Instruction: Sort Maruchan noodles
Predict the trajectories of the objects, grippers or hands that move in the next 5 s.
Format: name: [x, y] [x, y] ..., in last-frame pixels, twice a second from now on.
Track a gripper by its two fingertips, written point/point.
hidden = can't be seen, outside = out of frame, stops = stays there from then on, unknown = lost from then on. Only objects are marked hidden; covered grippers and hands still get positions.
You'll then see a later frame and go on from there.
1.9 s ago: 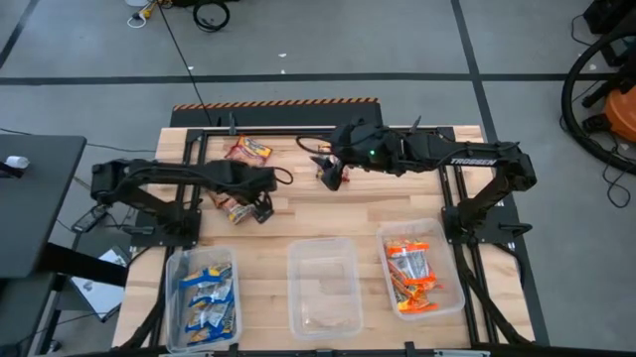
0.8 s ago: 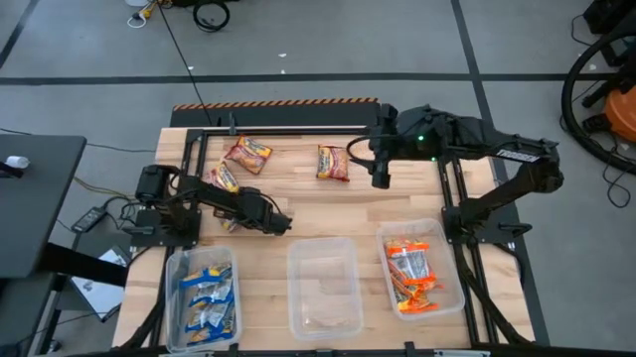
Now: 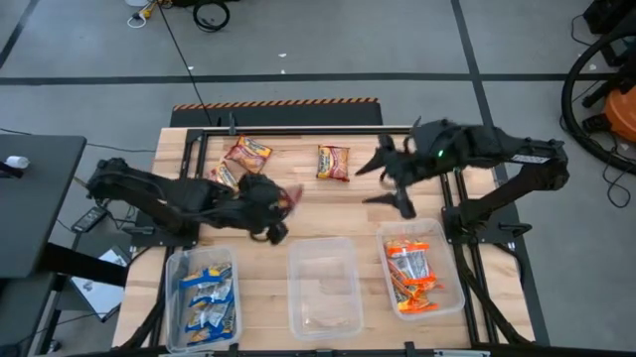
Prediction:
red and yellow noodle packet: [286, 199] [316, 262] [335, 289] [336, 294] [337, 295] [335, 296] [326, 303] [318, 308] [320, 309] [325, 314] [327, 317]
robot's left gripper: [284, 198]/[290, 207] [311, 262]/[308, 273] [332, 285]/[331, 295] [334, 290]/[332, 301] [336, 290]/[335, 300] [330, 284]/[327, 302] [269, 262]/[269, 280] [262, 260]/[265, 277] [270, 258]/[274, 274] [270, 257]/[276, 273] [272, 247]/[278, 262]
robot's right gripper: [363, 202]/[356, 176] [341, 258]/[335, 233] [357, 302]/[355, 278] [344, 314]/[342, 291] [342, 303]/[341, 285] [343, 304]/[343, 295] [327, 307]/[327, 299] [330, 318]/[331, 311] [330, 314]/[329, 306] [333, 317]/[334, 310] [333, 330]/[335, 317]

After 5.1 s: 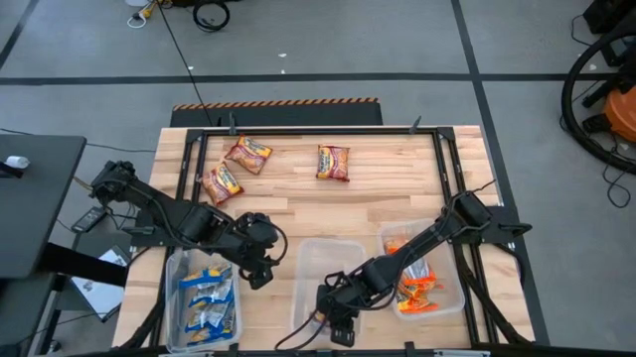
red and yellow noodle packet: [333, 163] [333, 163] [333, 163] [333, 163] [333, 163] [333, 163] [333, 163] [333, 161] [324, 169] [322, 222] [322, 287]
robot's left gripper: [273, 247]/[278, 263] [273, 247]/[277, 263] [282, 247]/[282, 265] [263, 224]/[266, 242] [269, 199]/[274, 216] [272, 188]/[279, 204] [272, 188]/[279, 204] [272, 191]/[279, 206] [251, 189]/[254, 205] [246, 203]/[246, 221] [245, 208]/[245, 226]
robot's right gripper: [333, 330]/[335, 317] [330, 324]/[331, 312] [322, 230]/[328, 219] [344, 184]/[352, 175] [346, 177]/[351, 166] [334, 179]/[335, 167] [333, 183]/[332, 173] [334, 175]/[334, 173] [329, 163]/[329, 162] [321, 221]/[321, 221] [326, 283]/[326, 283]

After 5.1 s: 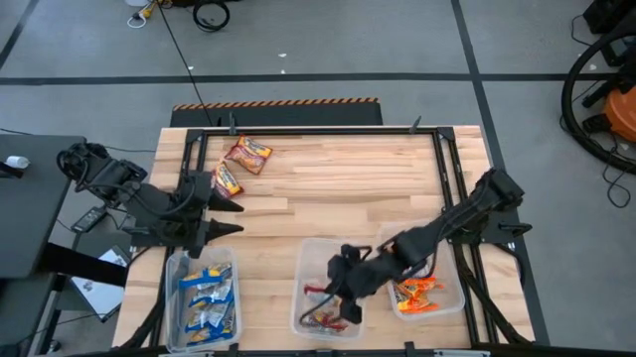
red and yellow noodle packet: [222, 183] [222, 183] [222, 183] [222, 183] [222, 185] [228, 189] [236, 193] [281, 200] [309, 222] [315, 213] [316, 205]
robot's left gripper: [244, 211]/[244, 228] [240, 225]/[238, 244] [230, 201]/[235, 217] [214, 195]/[225, 204] [223, 188]/[234, 196] [222, 192]/[231, 199] [226, 194]/[227, 195] [274, 202]/[275, 202] [307, 220]/[307, 220] [313, 212]/[314, 213] [318, 206]/[318, 207]
robot's right gripper: [325, 290]/[325, 290] [326, 303]/[326, 302] [325, 302]/[325, 292] [325, 255]/[325, 240] [327, 244]/[327, 228] [325, 234]/[326, 219] [324, 230]/[325, 214] [322, 226]/[322, 209] [319, 228]/[316, 209] [320, 220]/[315, 203] [319, 210]/[317, 202]

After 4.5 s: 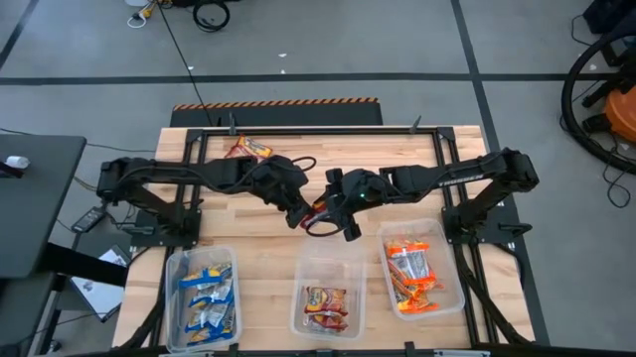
red and yellow noodle packet: [315, 213] [316, 205] [317, 211] [321, 246] [323, 279] [321, 287] [325, 288] stops
robot's left gripper: [313, 212]/[314, 213] [318, 206]/[318, 207] [309, 177]/[311, 188] [250, 146]/[251, 160] [251, 174]/[248, 189] [249, 189]/[246, 205] [244, 176]/[248, 190] [256, 180]/[266, 189] [258, 161]/[268, 168] [254, 157]/[263, 165] [254, 160]/[255, 161]
robot's right gripper: [320, 220]/[315, 203] [319, 210]/[317, 202] [318, 209]/[318, 203] [324, 245]/[326, 241] [326, 276]/[328, 272] [319, 284]/[322, 278] [320, 281]/[323, 269] [324, 236]/[327, 224] [328, 201]/[332, 189] [328, 192]/[333, 181] [330, 199]/[333, 187]

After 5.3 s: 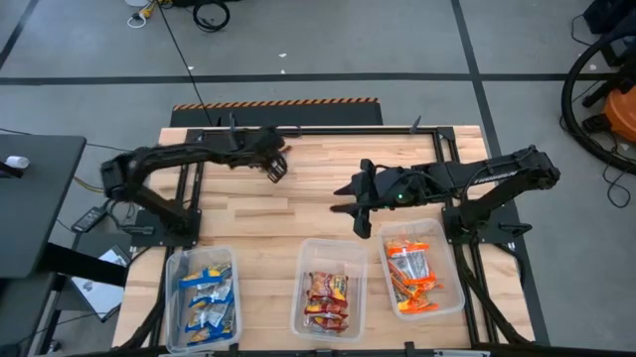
red and yellow noodle packet: [264, 155] [294, 202] [316, 255] [334, 269] stops
robot's left gripper: [270, 155]/[271, 156] [288, 196]/[288, 198] [311, 253]/[310, 254] [331, 268]/[331, 270] [329, 267]/[329, 268] [327, 248]/[325, 256] [320, 207]/[319, 219] [309, 160]/[309, 163] [289, 149]/[289, 151] [258, 173]/[259, 176] [243, 196]/[243, 198]
robot's right gripper: [332, 206]/[335, 193] [342, 229]/[343, 216] [383, 252]/[382, 240] [392, 260]/[391, 248] [390, 255]/[389, 243] [386, 244]/[386, 231] [366, 198]/[368, 185] [379, 175]/[378, 173] [402, 154]/[402, 149] [398, 196]/[397, 191] [409, 210]/[407, 206]

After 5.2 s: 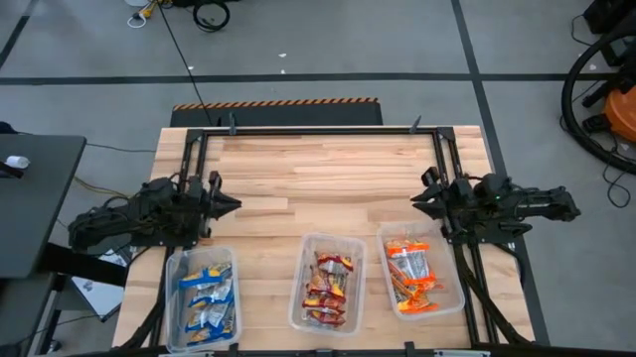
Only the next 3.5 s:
robot's right gripper: [412, 204]/[410, 199] [401, 216]/[399, 211] stops

